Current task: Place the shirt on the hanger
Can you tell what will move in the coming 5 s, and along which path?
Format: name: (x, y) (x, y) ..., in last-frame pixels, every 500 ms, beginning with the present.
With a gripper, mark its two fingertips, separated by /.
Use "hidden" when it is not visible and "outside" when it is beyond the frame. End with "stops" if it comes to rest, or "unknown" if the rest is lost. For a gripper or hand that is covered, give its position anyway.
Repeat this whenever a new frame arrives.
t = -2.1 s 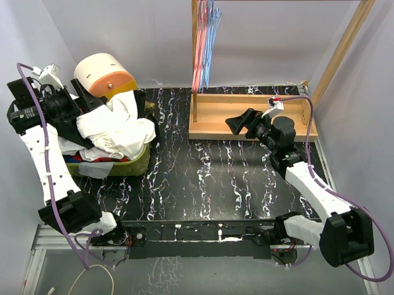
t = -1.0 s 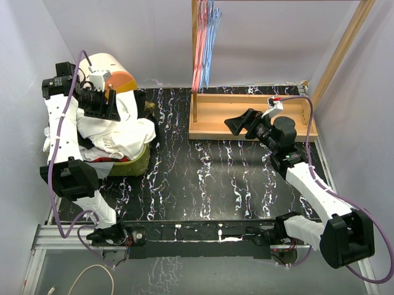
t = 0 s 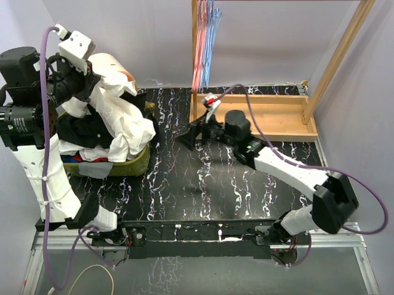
white shirt: (116, 115) (115, 115) (121, 103) (140, 97) (159, 110) (167, 126) stops
robot's left gripper: (100, 75)/(101, 76) (103, 75)/(104, 75) (91, 60)/(92, 60) (74, 20)/(75, 20) (107, 41)/(107, 42) (124, 81)/(124, 81) (122, 89)/(123, 89) (101, 84)/(124, 85) (108, 87)/(124, 108) (131, 114)/(129, 135) (137, 112)/(132, 129)
robot's right gripper: (175, 138)/(187, 125) (140, 143)/(152, 128) (141, 103)/(142, 102) (194, 36)/(196, 34) (225, 75)/(227, 74) (230, 99)/(241, 100) (214, 110)/(233, 104) (166, 176)/(181, 157) (162, 183)/(175, 164) (159, 184)/(171, 165) (156, 188)/(167, 169)

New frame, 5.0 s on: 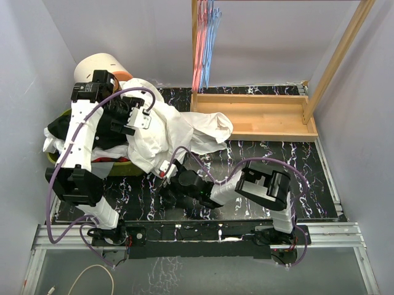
white shirt: (166, 128) (166, 128) (167, 127) (168, 125) (161, 94) (183, 113) (202, 159) (208, 166) stops
robot's left gripper: (137, 112)/(132, 129) (135, 113)/(128, 132) (132, 125)/(132, 126) (131, 99)/(131, 100) (121, 36)/(121, 37) (121, 10)/(122, 11) (187, 122)/(187, 122) (177, 121)/(178, 121) (167, 111)/(186, 117) (152, 120)/(170, 124) (143, 120)/(161, 125)
robot's right gripper: (156, 188)/(168, 169) (157, 179)/(169, 162) (159, 169)/(162, 165) (171, 143)/(172, 142) (201, 94)/(203, 93) (244, 54)/(247, 53) (235, 147)/(237, 146) (251, 139)/(258, 142) (238, 115)/(258, 116) (245, 41)/(255, 42) (219, 35)/(224, 38)

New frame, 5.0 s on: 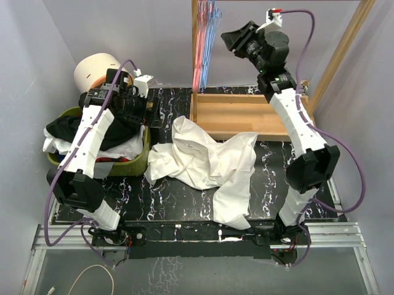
blue wire hanger: (211, 43) (211, 42) (212, 41) (212, 41) (212, 41) (212, 41) (212, 40) (212, 41) (215, 40) (216, 40) (225, 40)
robot's left gripper: (144, 120)/(162, 125) (140, 123)/(158, 127) (138, 123)/(156, 127) (137, 124)/(155, 128) (137, 124)/(155, 128) (137, 124)/(155, 128) (136, 124)/(154, 128) (137, 124)/(154, 128) (137, 124)/(154, 128) (137, 124)/(154, 128) (140, 125)/(156, 129)
robot's right gripper: (222, 34)/(227, 37) (209, 39)/(215, 41) (211, 39)/(216, 42) (215, 35)/(221, 37) (216, 32)/(221, 35) (211, 33)/(216, 36) (210, 36)/(215, 38) (205, 39)/(212, 41) (210, 42)/(216, 43) (212, 45)/(214, 45) (221, 34)/(223, 35)

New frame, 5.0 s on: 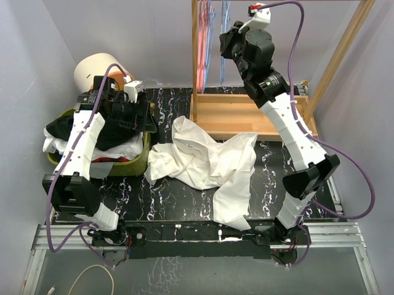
blue wire hanger: (225, 40) (240, 54) (257, 108) (253, 127) (246, 149) (246, 163) (245, 167) (243, 169) (238, 166) (228, 156) (221, 143)
blue wire hanger: (211, 42) (216, 41) (225, 42) (220, 41) (223, 42) (227, 42) (227, 42) (224, 42) stops
robot's left gripper: (141, 126)/(157, 130) (159, 129)/(175, 138) (167, 139)/(181, 149) (175, 141)/(179, 144) (195, 123)/(197, 125) (191, 126)/(201, 133) (186, 138)/(196, 144) (189, 140)/(194, 142) (190, 139)/(190, 140) (188, 133)/(189, 134) (192, 126)/(193, 126)
robot's right gripper: (222, 35)/(224, 36) (237, 61)/(239, 62) (259, 120)/(260, 120) (254, 140)/(256, 140) (250, 159)/(251, 159) (252, 173)/(252, 173) (248, 178)/(249, 178) (246, 178)/(247, 177) (239, 175)/(240, 175) (232, 163)/(232, 163) (224, 148)/(225, 148)

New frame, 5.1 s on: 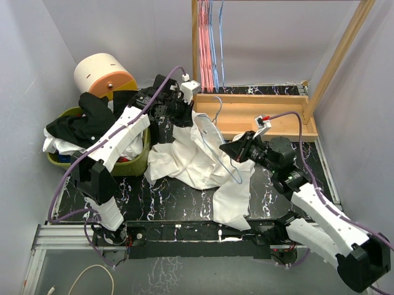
white shirt: (207, 165) (206, 165) (206, 167) (206, 168) (206, 168) (206, 168) (206, 169) (206, 169) (206, 171) (205, 172) (204, 173)
blue wire hanger: (219, 140) (213, 141) (211, 143) (210, 145) (210, 151) (210, 152) (210, 152) (209, 152) (208, 153) stops
robot's left gripper: (192, 124)/(193, 125) (193, 124)/(193, 124) (192, 134)/(192, 135) (184, 136)/(195, 146) (164, 118)/(169, 128) (176, 121)/(176, 128) (184, 127)/(181, 137) (188, 132)/(185, 139) (191, 138)/(189, 144) (191, 143)/(188, 149) (190, 146)/(190, 146)
robot's right gripper: (220, 145)/(221, 145) (212, 144)/(213, 144) (209, 141)/(210, 141) (208, 140)/(209, 140) (208, 148)/(209, 148) stops

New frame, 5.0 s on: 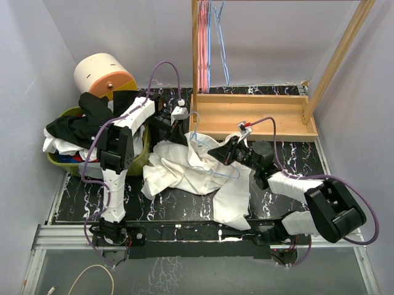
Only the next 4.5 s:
white shirt: (204, 173) (202, 168) (201, 165) (199, 163) (199, 164) (199, 164) (198, 162) (196, 159) (195, 157) (196, 156)
blue wire hanger: (207, 156) (210, 138) (211, 129) (217, 123) (218, 124) (219, 125) (218, 125) (216, 123) (212, 121) (211, 121)
robot's left gripper: (190, 145)/(190, 146) (191, 132)/(191, 133) (193, 122)/(193, 123) (196, 123)/(196, 123) (197, 124)/(198, 124) (198, 124)/(198, 125) (197, 124)/(198, 125) (192, 123)/(192, 124) (187, 115)/(187, 116) (185, 116)/(185, 117)
robot's right gripper: (208, 150)/(209, 150) (216, 129)/(230, 124) (245, 148)/(257, 143) (226, 148)/(235, 149) (223, 151)/(232, 152) (219, 158)/(226, 159) (225, 157)/(226, 157) (248, 140)/(249, 141) (250, 137)/(251, 138) (254, 132)/(255, 132)

